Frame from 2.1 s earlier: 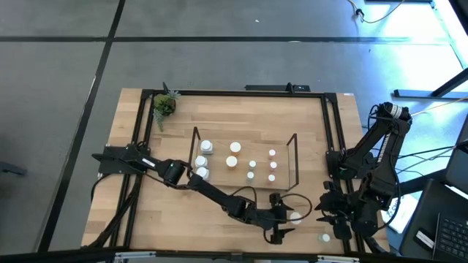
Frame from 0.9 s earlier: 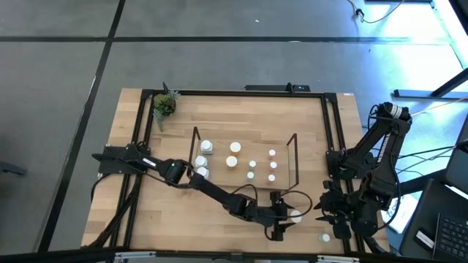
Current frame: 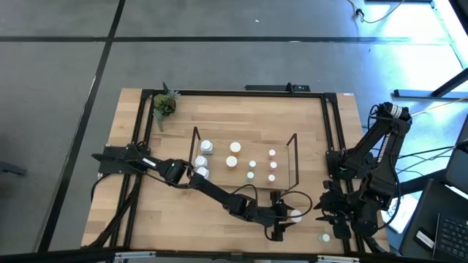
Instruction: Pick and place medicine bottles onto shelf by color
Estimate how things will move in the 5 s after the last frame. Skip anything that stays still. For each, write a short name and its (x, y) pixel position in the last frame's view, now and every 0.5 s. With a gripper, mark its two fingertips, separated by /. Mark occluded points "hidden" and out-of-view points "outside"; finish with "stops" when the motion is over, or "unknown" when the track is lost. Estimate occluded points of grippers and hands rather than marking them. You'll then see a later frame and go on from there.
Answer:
orange bottle with white cap: (295, 216) (295, 217) (295, 218) (294, 221) (290, 222) (283, 223) (266, 218) (247, 204) (235, 189) (230, 184) (229, 181)
robot's left gripper: (295, 210)/(296, 223) (295, 212)/(295, 223) (295, 212)/(295, 224) (293, 217)/(293, 229) (289, 217)/(290, 229) (282, 216)/(285, 229) (266, 213)/(271, 225) (242, 200)/(249, 209) (231, 185)/(240, 192) (224, 179)/(233, 185) (224, 176)/(234, 181)
robot's right gripper: (316, 219)/(314, 210) (316, 219)/(314, 210) (316, 219)/(314, 210) (316, 220)/(315, 210) (317, 220)/(315, 210) (317, 220)/(315, 210) (316, 220)/(314, 210) (315, 219)/(313, 209) (312, 216)/(310, 206) (312, 216)/(310, 206) (308, 211)/(307, 200)

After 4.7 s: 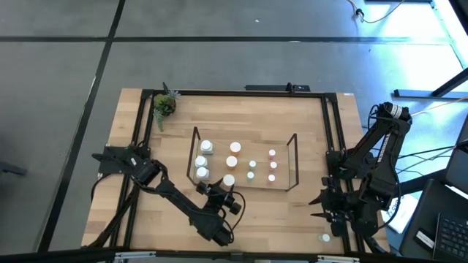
robot's left gripper: (224, 178)/(233, 184) (225, 175)/(234, 180) (224, 176)/(234, 181) (224, 176)/(234, 181) (223, 177)/(232, 181) (223, 176)/(235, 182) (224, 175)/(238, 184) (227, 179)/(240, 190) (235, 200)/(244, 218) (237, 211)/(244, 229) (238, 209)/(245, 227)
robot's right gripper: (311, 215)/(310, 205) (306, 208)/(305, 198) (306, 208)/(305, 198) (308, 211)/(307, 201) (316, 220)/(313, 210) (317, 220)/(314, 210) (317, 220)/(314, 210) (317, 220)/(314, 210) (317, 220)/(314, 210) (317, 221)/(314, 211) (324, 229)/(320, 219)

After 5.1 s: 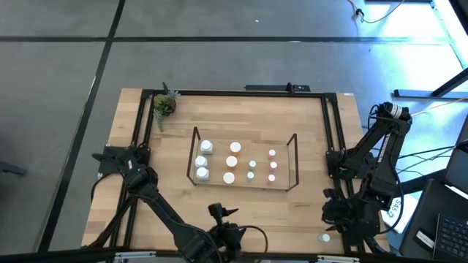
robot's right gripper: (326, 230)/(322, 220) (331, 234)/(328, 225) (336, 242)/(331, 232) (333, 242)/(329, 233) (331, 241)/(327, 232) (328, 241)/(324, 232) (324, 241)/(320, 232) (322, 239)/(320, 232) (312, 233)/(311, 227) (292, 226)/(291, 219) (280, 219)/(278, 213)

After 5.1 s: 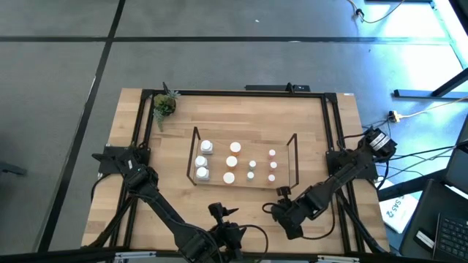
robot's left gripper: (238, 209)/(246, 227) (238, 209)/(246, 227) (238, 209)/(246, 227) (238, 209)/(246, 227) (238, 208)/(246, 226) (247, 207)/(254, 225) (268, 213)/(271, 232) (271, 213)/(274, 231) (275, 208)/(278, 227) (277, 206)/(280, 224) (278, 202)/(282, 219)
robot's right gripper: (279, 218)/(278, 212) (278, 219)/(276, 212) (279, 222)/(276, 212) (280, 219)/(276, 208) (277, 212)/(275, 200) (286, 214)/(284, 202) (298, 223)/(294, 210) stops

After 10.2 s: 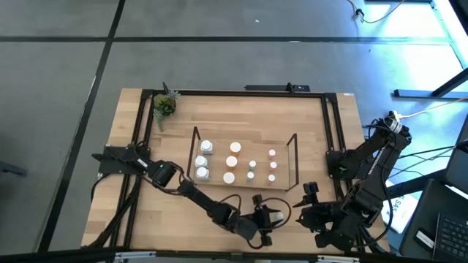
small green bottle with white cap: (277, 216) (277, 215) (278, 214) (273, 213) (262, 210) (250, 206) (245, 200) (247, 190) (245, 187) stops
robot's left gripper: (281, 212)/(283, 220) (280, 210)/(281, 218) (282, 210)/(283, 217) (281, 212)/(282, 217) (277, 212)/(278, 217) (257, 204)/(260, 209) (248, 195)/(251, 200) (250, 183)/(253, 187) (246, 183)/(249, 187) (246, 182)/(249, 186) (250, 179)/(254, 183)

